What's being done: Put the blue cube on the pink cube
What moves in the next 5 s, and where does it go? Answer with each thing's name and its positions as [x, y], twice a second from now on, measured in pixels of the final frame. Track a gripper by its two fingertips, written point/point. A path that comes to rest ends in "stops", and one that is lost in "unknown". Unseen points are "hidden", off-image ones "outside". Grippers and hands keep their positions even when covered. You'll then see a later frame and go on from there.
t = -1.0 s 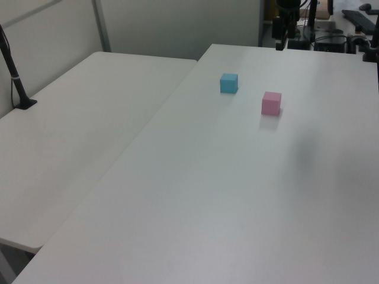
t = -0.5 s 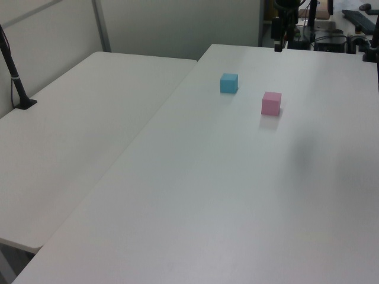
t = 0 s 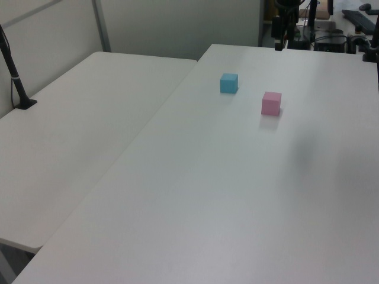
blue cube: [229, 83] [229, 83] [229, 83] [229, 83] [227, 84] [226, 69] [253, 55] [269, 77] [272, 85] [274, 89] [274, 89]
gripper: [290, 41]/[279, 51] [277, 37]/[266, 45] [258, 47]/[246, 57] [240, 72]/[229, 82] [234, 77]/[224, 87] [227, 62]/[220, 69] [255, 51]/[250, 58] [271, 74]/[266, 81] [274, 82]/[269, 89] [278, 81]/[271, 92] [293, 43]/[283, 53]

